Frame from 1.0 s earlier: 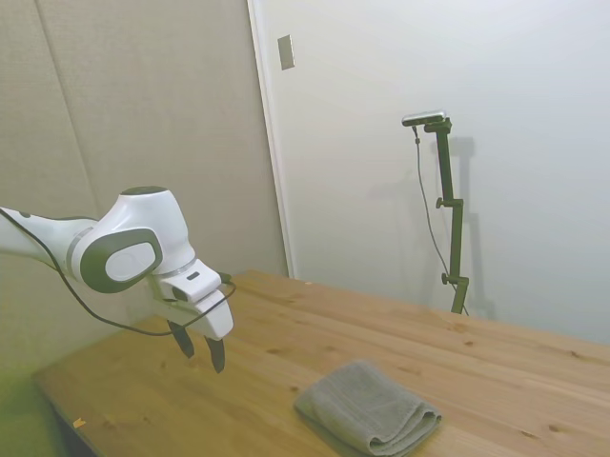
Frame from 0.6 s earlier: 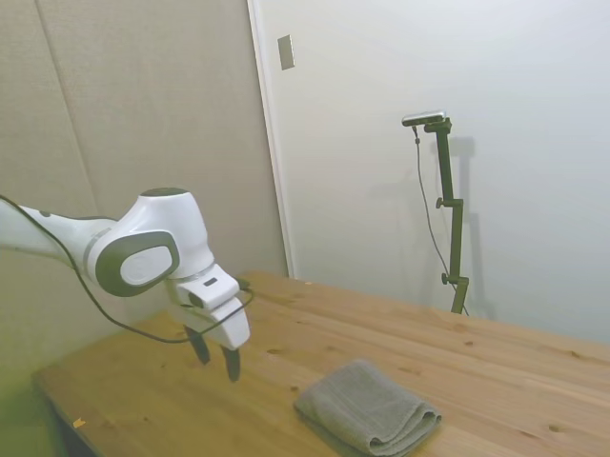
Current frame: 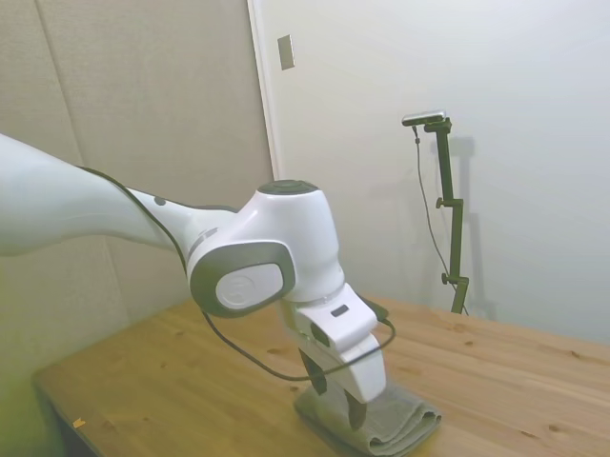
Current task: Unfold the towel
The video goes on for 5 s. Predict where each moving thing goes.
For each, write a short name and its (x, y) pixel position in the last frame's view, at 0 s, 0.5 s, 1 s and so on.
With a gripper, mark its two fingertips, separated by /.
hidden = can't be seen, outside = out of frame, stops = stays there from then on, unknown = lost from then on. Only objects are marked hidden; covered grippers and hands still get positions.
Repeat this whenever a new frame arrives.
gray towel: (368, 409) (368, 409) (368, 409) (368, 409) (368, 409) (368, 409) (368, 409) (364, 399) (349, 385) (336, 385) (334, 389)
gripper: (360, 425)/(326, 392) (377, 455)/(341, 412) outside/(342, 420) outside/(340, 415) (377, 455)/(342, 417) (367, 448)/(347, 426) (365, 437)/(363, 435) (344, 362)/(344, 362) (296, 311)/(296, 311) (272, 312)/(272, 312) (274, 316)/(270, 313)

